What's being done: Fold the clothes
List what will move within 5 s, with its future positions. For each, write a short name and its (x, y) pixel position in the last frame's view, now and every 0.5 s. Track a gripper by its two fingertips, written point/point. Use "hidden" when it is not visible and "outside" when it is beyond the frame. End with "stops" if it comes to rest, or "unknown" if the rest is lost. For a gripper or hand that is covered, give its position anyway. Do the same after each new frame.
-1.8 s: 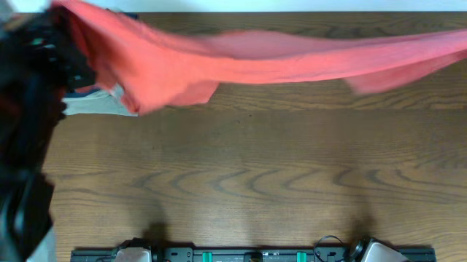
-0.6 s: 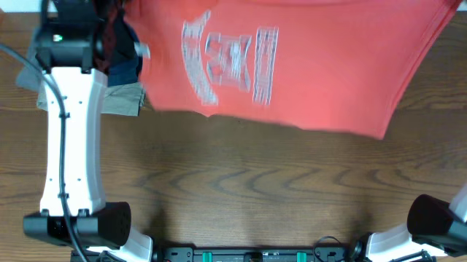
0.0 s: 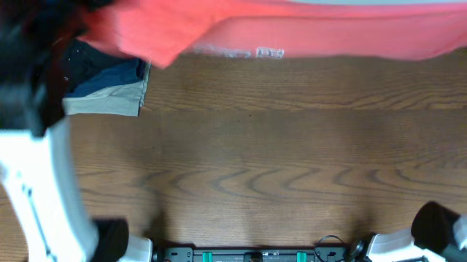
red t-shirt: (266, 28) (289, 77) (283, 82) (275, 101) (266, 121) (268, 115) stops
robot's left gripper: outside (182, 73)/(183, 73) (172, 85)/(173, 85) (160, 149)/(161, 148) (162, 184)/(162, 184) (156, 159)/(156, 159) (160, 147)/(161, 146) (162, 140)/(163, 140) (167, 131)/(167, 131) (171, 128)/(172, 128) (156, 119)/(177, 111)
robot's right gripper: outside (441, 69)/(441, 69) (445, 90)/(445, 90) (451, 117)/(451, 117) (434, 146)/(434, 146) (427, 147)/(427, 147) (429, 134)/(429, 134) (422, 140)/(422, 140) (421, 136)/(421, 136) (415, 139)/(415, 139) (404, 131)/(417, 147)

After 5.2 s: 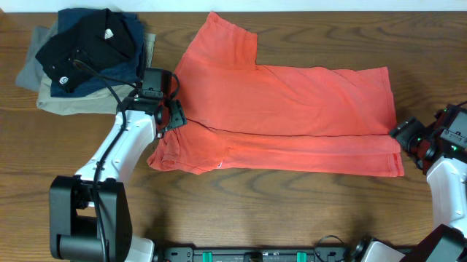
robot's left gripper: (154, 123)/(178, 116) (157, 109)/(181, 103) (160, 127)/(183, 122) stops
robot's right gripper: (395, 126)/(415, 147) (379, 112)/(405, 132) (389, 131)/(407, 145) (381, 140)/(398, 154) (380, 144)/(393, 154) (387, 145)/(387, 145) (390, 136)/(390, 136) (385, 141)/(396, 150) (387, 140)/(401, 153) (381, 148)/(392, 157) (383, 144)/(393, 153)

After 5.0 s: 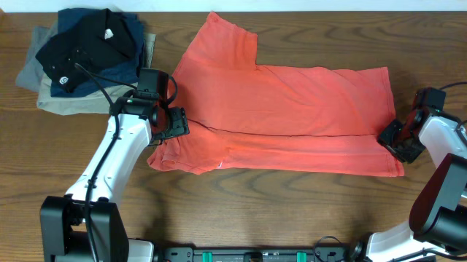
robot's left gripper: (161, 130)/(184, 125) (161, 130)/(184, 125) (161, 130)/(184, 125) (161, 130)/(184, 125) (161, 124)/(185, 119) (163, 113)/(186, 108) (161, 49)/(190, 47) (180, 55)/(206, 53) (180, 64)/(207, 62) (175, 69)/(202, 69) (183, 71)/(189, 71)
robot's right gripper: (383, 144)/(393, 153) (381, 147)/(391, 156) (388, 146)/(388, 146) (389, 139)/(391, 141) (385, 121)/(389, 125) (381, 104)/(400, 123) (407, 48)/(437, 68) (378, 61)/(410, 76) (371, 70)/(405, 83) stops

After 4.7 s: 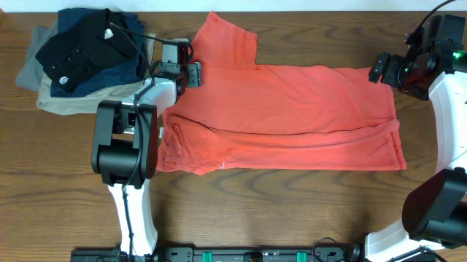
red t-shirt: (271, 111) (271, 111) (271, 112) (271, 113) (271, 113) (271, 115) (275, 124) (275, 138) (272, 145) (275, 146) (276, 146)
robot's left gripper: (177, 70)/(197, 70) (186, 72)/(186, 72) (181, 77)/(181, 77) (180, 87)/(180, 87) (180, 87)/(180, 87) (181, 89)/(182, 88) (179, 90)/(180, 90) (175, 123)/(176, 123) (173, 142)/(174, 142) (167, 155)/(174, 155) (179, 146)/(180, 146)
robot's right gripper: (371, 73)/(405, 85) (372, 71)/(406, 83) (372, 65)/(408, 73) (360, 75)/(392, 81) (360, 70)/(383, 74) (374, 79)/(374, 79) (397, 85)/(397, 85) (411, 117)/(411, 117) (417, 131)/(417, 131) (407, 132)/(431, 151) (385, 116)/(410, 131)

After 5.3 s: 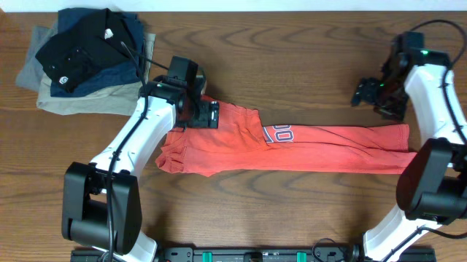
robot's left gripper: (188, 118)/(218, 120) (191, 108)/(219, 113) (196, 100)/(219, 107) (198, 103)/(217, 109) (207, 108)/(207, 108) (204, 114)/(204, 114) (205, 139)/(205, 139) (189, 150)/(190, 150) (157, 153)/(181, 153) (168, 151)/(178, 151) (206, 141)/(208, 141)
robot's right gripper: (353, 105)/(381, 117) (334, 113)/(362, 123) (335, 113)/(362, 123) (335, 114)/(362, 123) (336, 114)/(361, 123) (336, 115)/(361, 124) (336, 116)/(361, 125) (336, 118)/(361, 127) (336, 120)/(362, 129) (337, 128)/(363, 136) (350, 136)/(360, 139)

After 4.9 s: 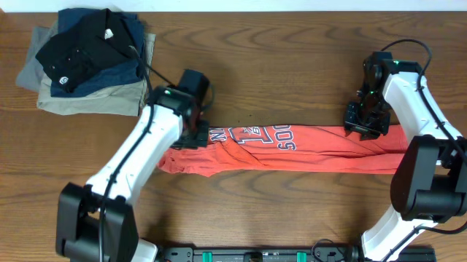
red t-shirt: (284, 149) (285, 149) (284, 149) (282, 148) (282, 148) (282, 148) (280, 148) (280, 146) (270, 144) (258, 145) (251, 146)
robot's left gripper: (195, 142)/(198, 142) (217, 151)/(219, 151) (192, 153)/(193, 153) (173, 148)/(173, 148) (146, 140)/(181, 133) stops
robot's right gripper: (348, 135)/(359, 139) (347, 145)/(357, 148) (344, 152)/(353, 156) (342, 133)/(375, 146) (387, 125)/(417, 144) (392, 136)/(417, 158) (388, 152)/(390, 154) (398, 147)/(398, 147) (374, 126)/(374, 126) (322, 127)/(322, 127) (296, 136)/(296, 136)

